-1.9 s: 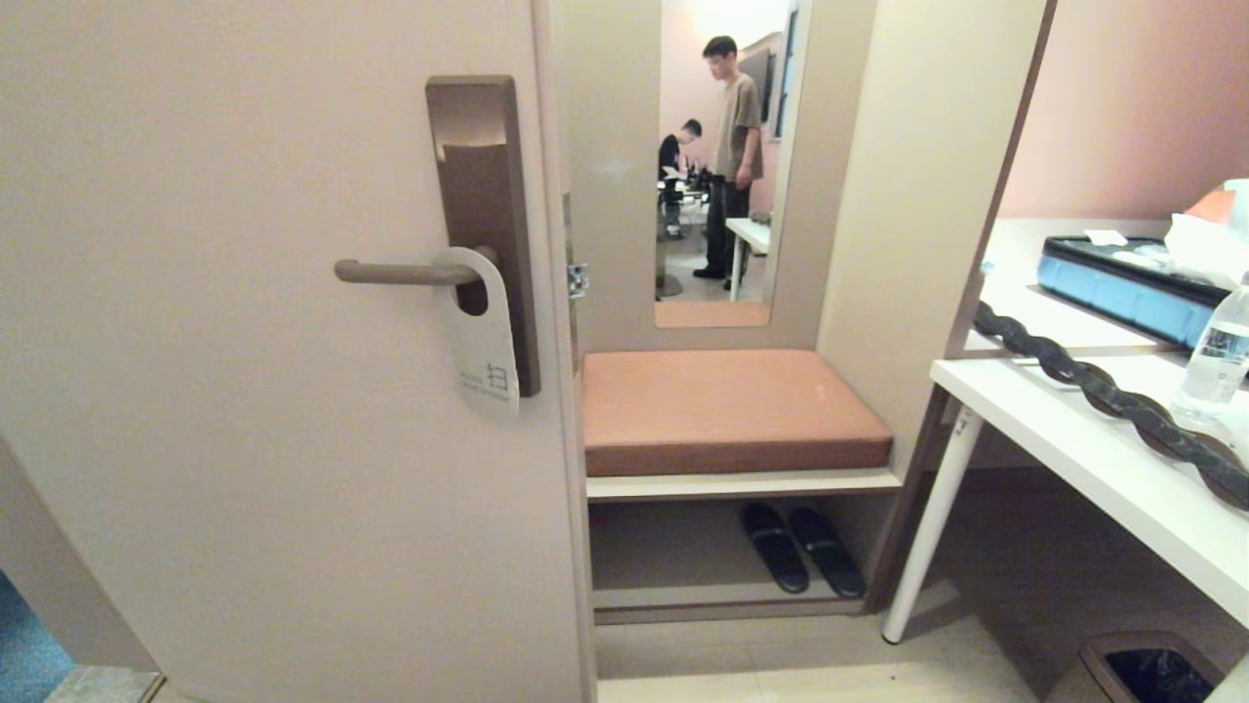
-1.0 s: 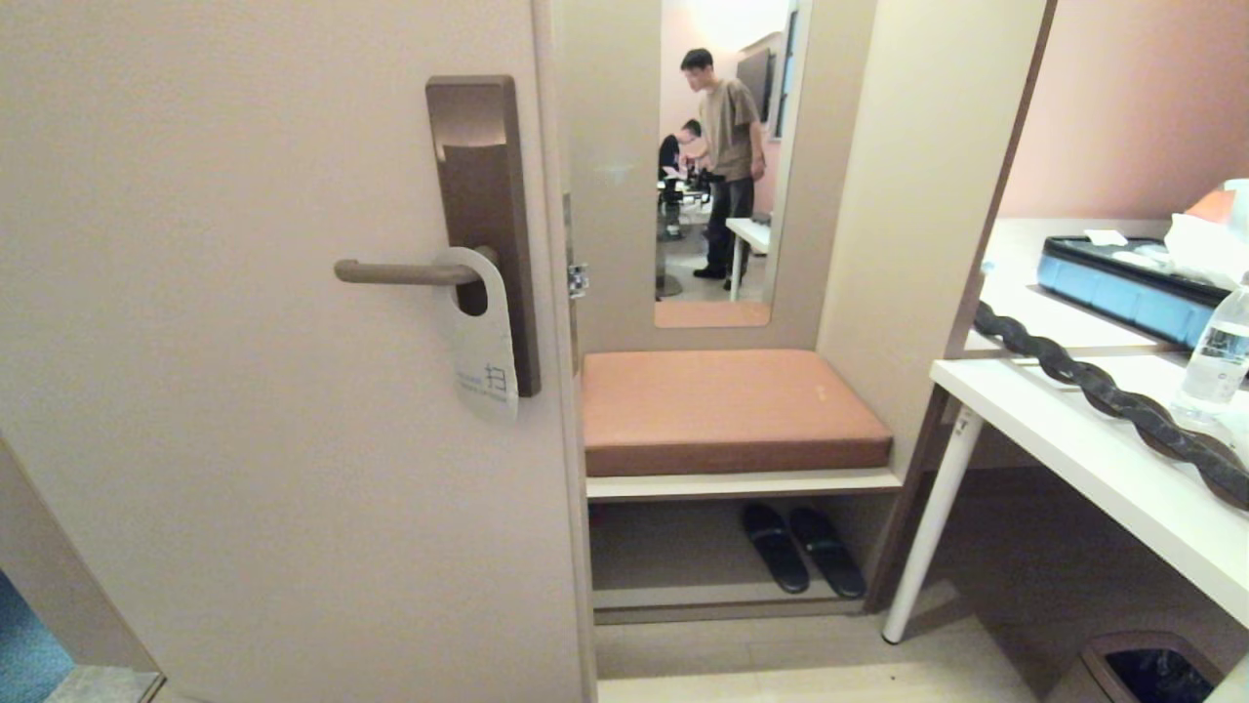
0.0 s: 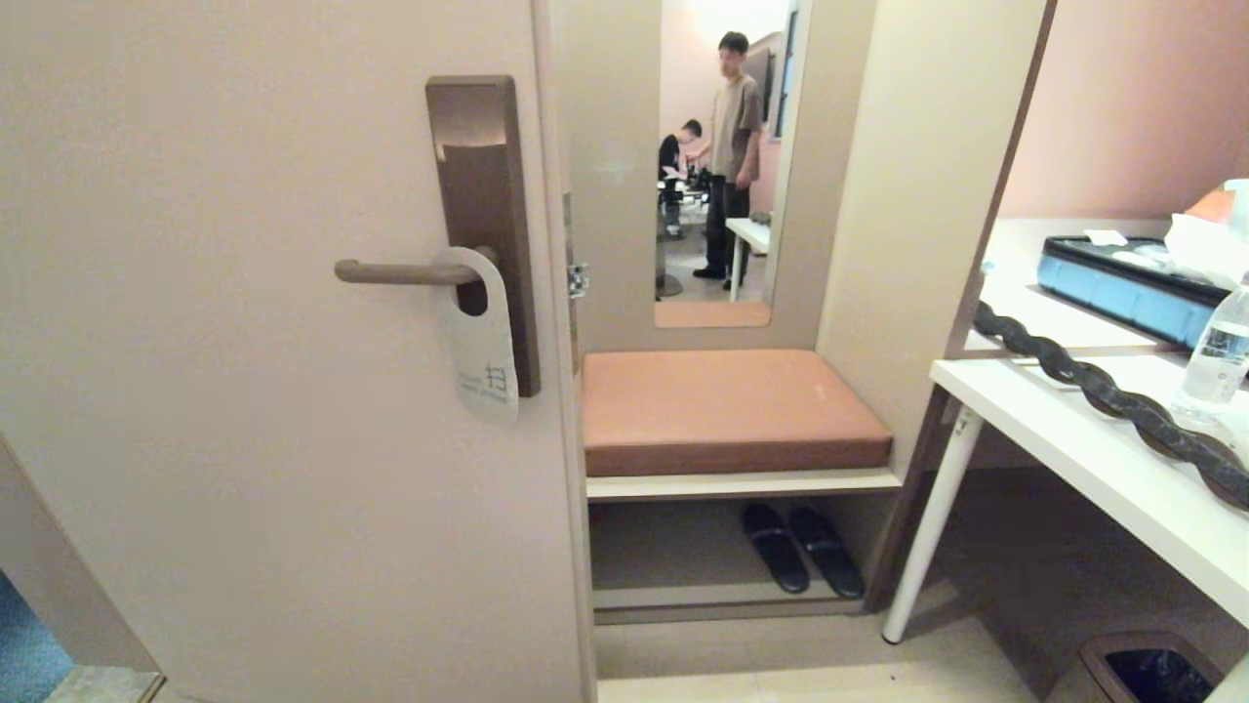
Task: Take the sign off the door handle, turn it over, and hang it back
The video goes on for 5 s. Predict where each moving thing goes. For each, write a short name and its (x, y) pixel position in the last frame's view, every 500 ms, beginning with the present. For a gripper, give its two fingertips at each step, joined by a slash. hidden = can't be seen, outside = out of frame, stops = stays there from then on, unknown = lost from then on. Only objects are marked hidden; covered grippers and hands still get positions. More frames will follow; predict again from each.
white door hanger sign: (480, 334) (491, 334) (542, 336) (567, 335) (586, 334) stops

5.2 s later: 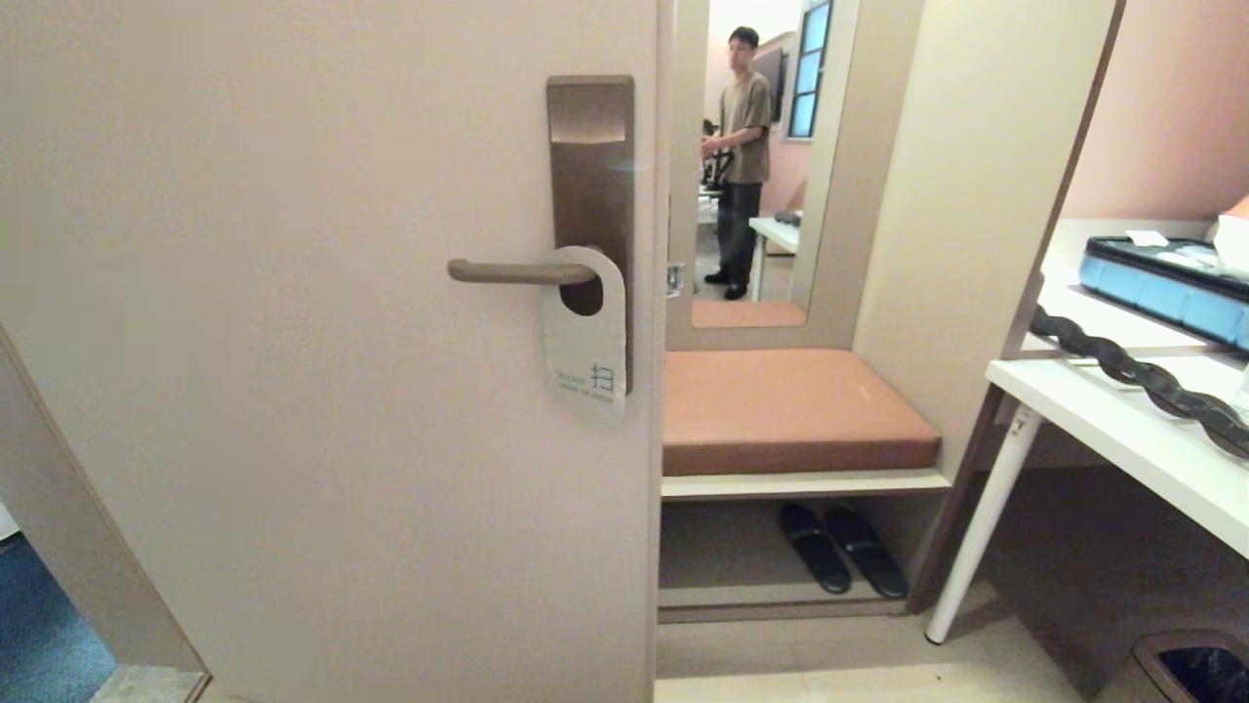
robot's right gripper: outside (1142, 294)/(1143, 293) (1011, 301)/(1012, 301) (866, 324)/(866, 322) (768, 363)/(773, 348) (714, 374)/(736, 323) (670, 387)/(701, 324) (634, 388)/(672, 326) (596, 388)/(640, 327) (568, 397)/(614, 335) (556, 374)/(610, 317)

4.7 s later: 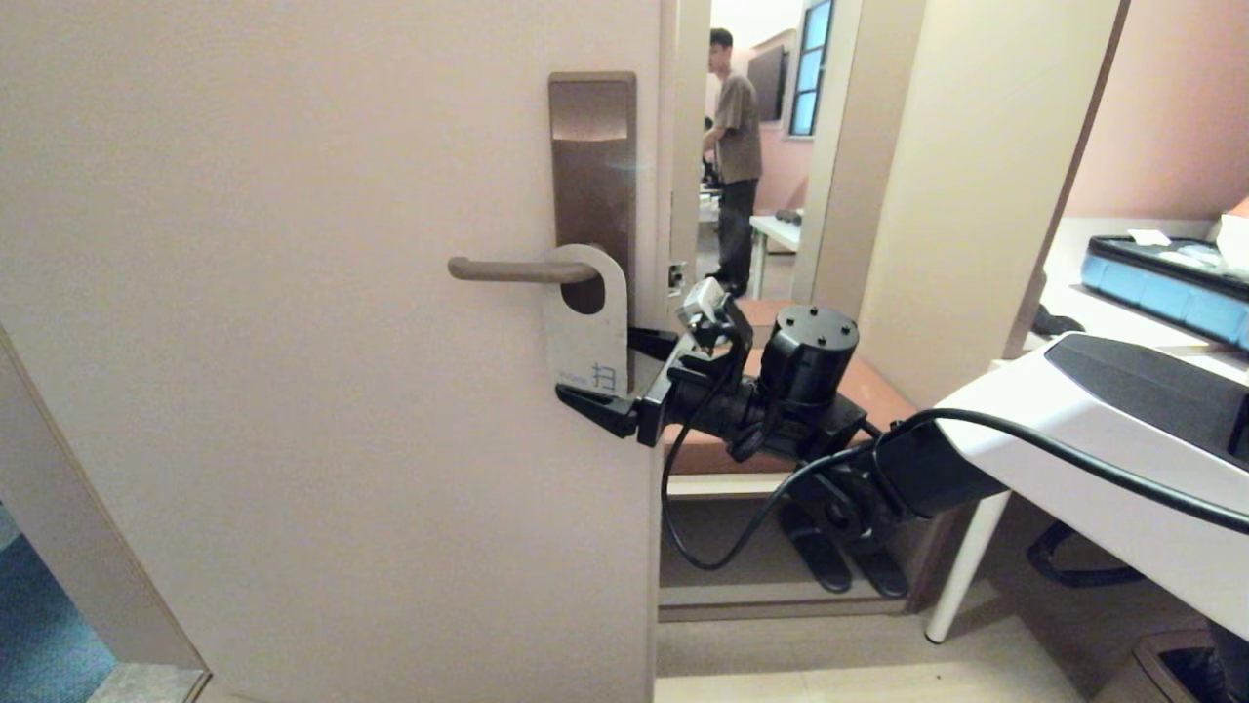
white door hanger sign: (586, 334) (588, 330) (589, 328) (589, 328) (589, 328) (588, 328) (582, 326) (570, 318) (555, 308) (541, 300) (530, 296)
robot's right gripper: (560, 380)/(612, 322) (554, 370)/(607, 314) (543, 374)/(597, 316) (540, 374)/(596, 317) (553, 361)/(589, 326) (576, 338)/(578, 336) (577, 336)/(578, 335) (561, 328)/(563, 327) (541, 315)/(543, 313) (535, 299)/(537, 298) (524, 300)/(526, 299)

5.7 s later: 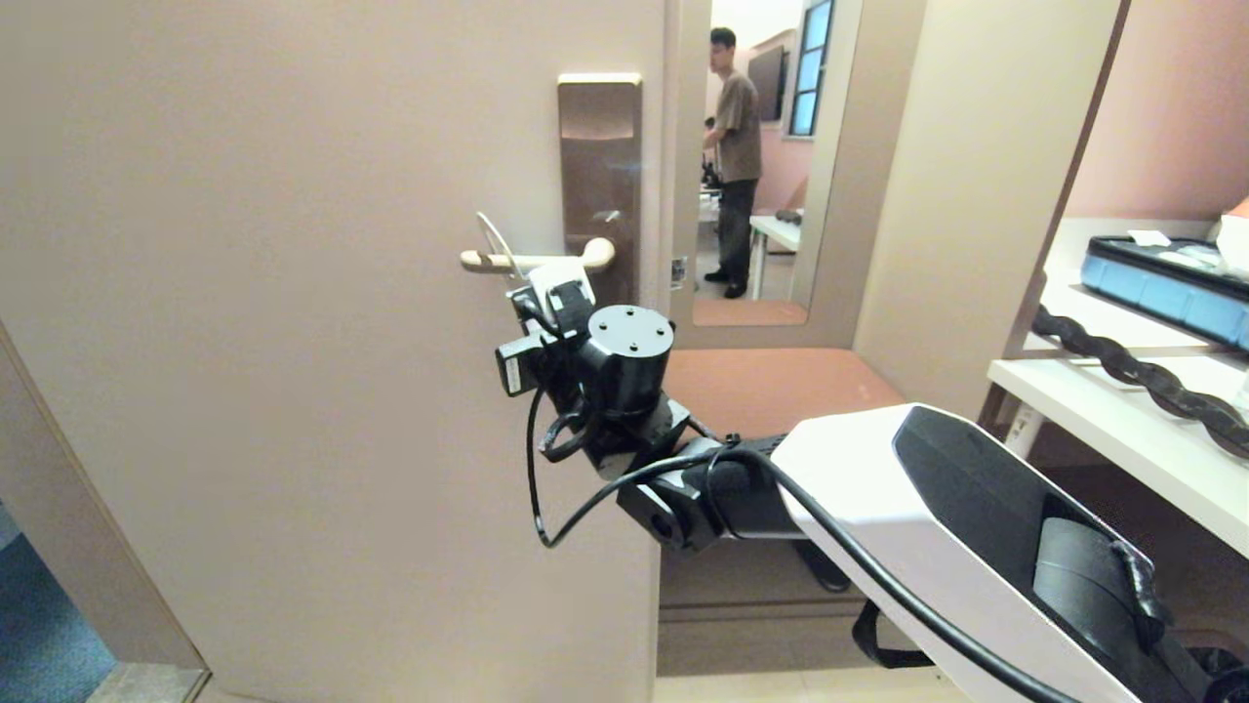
white door hanger sign: (515, 291) (507, 292) (500, 293) (500, 293) (500, 294) (499, 295) (497, 302) (500, 303) (497, 294) (493, 293) (488, 301)
robot's right gripper: (524, 292)/(527, 291) (515, 291)/(517, 290) (502, 301)/(505, 301) (498, 304)/(501, 303) (484, 306)/(487, 305) (482, 307)/(485, 306) (490, 315)/(492, 314) (502, 306)/(505, 305) (492, 301)/(495, 299) (490, 301)/(492, 300) (480, 312)/(482, 311)

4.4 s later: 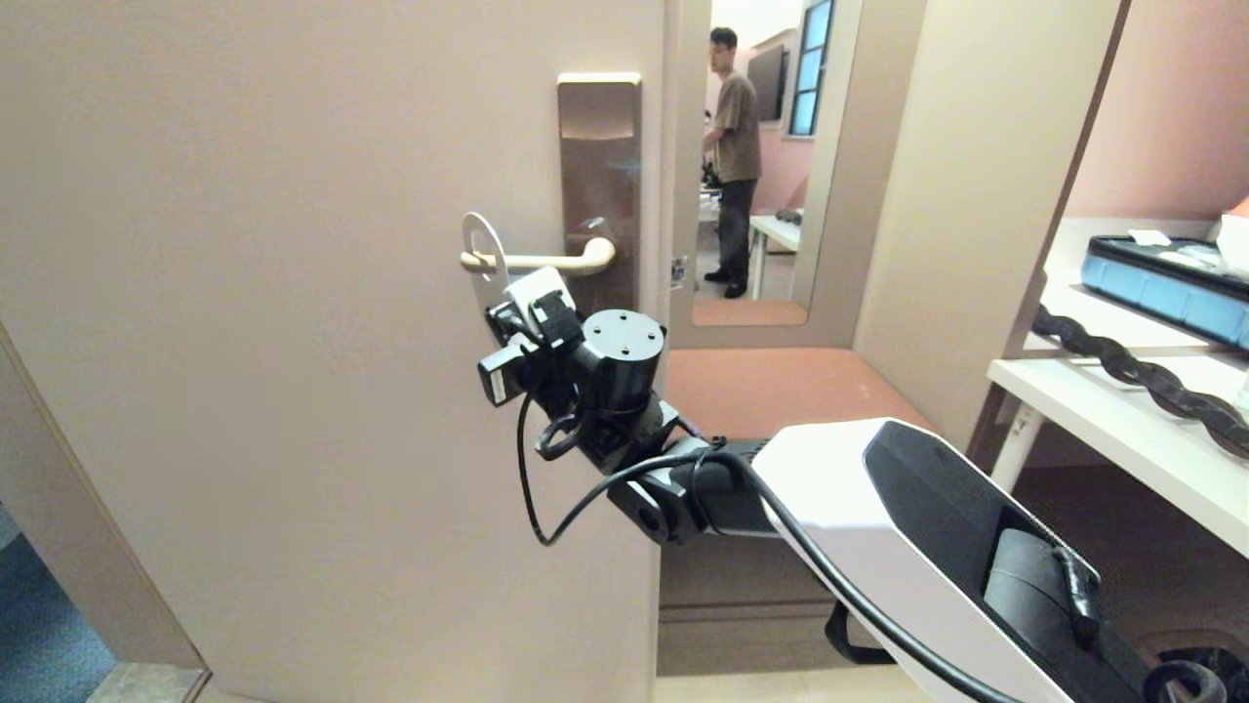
white door hanger sign: (494, 291) (489, 299) (484, 307) (471, 312) (459, 316) (462, 307) (458, 279) (459, 255) (470, 246) (514, 265) (586, 287)
robot's right gripper: (490, 301)/(492, 299) (481, 310)/(483, 309) (473, 315)/(475, 314) (456, 323)/(458, 321) (459, 323)/(461, 321) (462, 314)/(464, 313) (459, 288)/(461, 286) (460, 266)/(462, 265) (469, 259)/(472, 257) (505, 284)/(508, 282) (581, 304)/(584, 302)

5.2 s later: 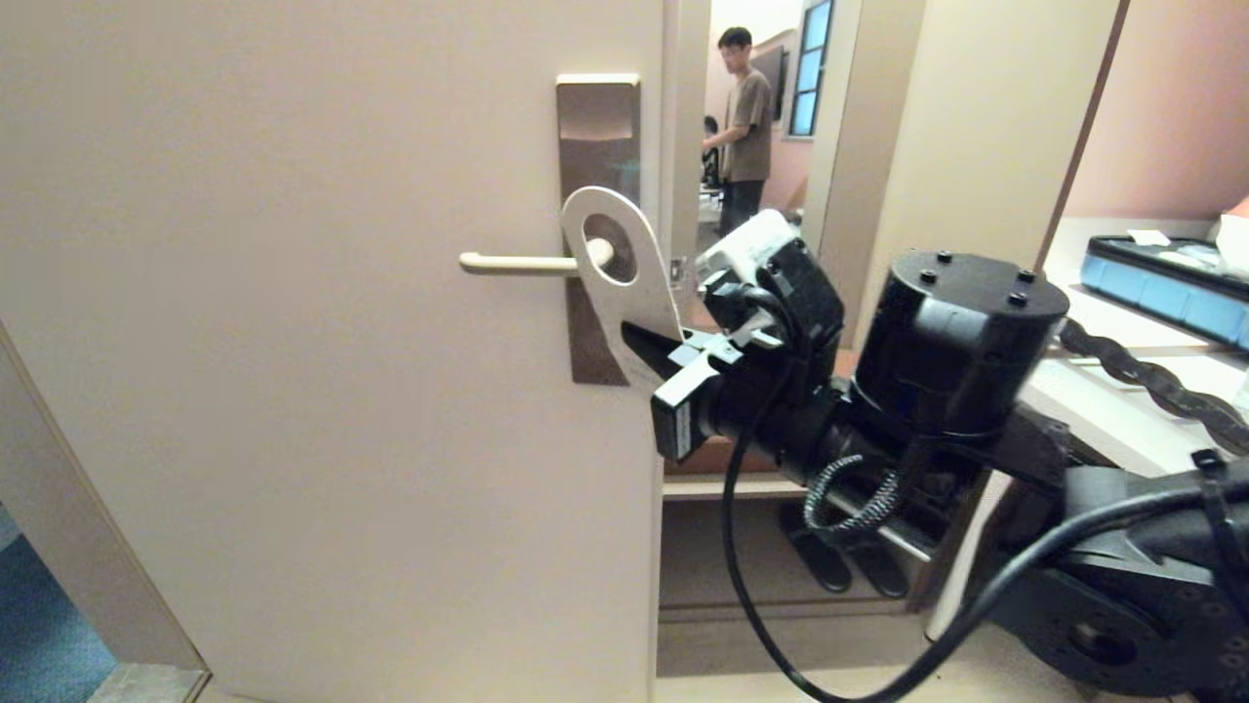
white door hanger sign: (624, 297) (785, 337) (877, 359) (967, 387) (1094, 507) (1221, 627) (1242, 677) (1247, 698) hidden hidden hidden
robot's right gripper: (625, 316)/(628, 314) (772, 351)/(776, 349) (842, 373)/(845, 371) (948, 384)/(951, 382) (1140, 485)/(1144, 485) (1219, 638)/(1223, 637) outside outside outside stops

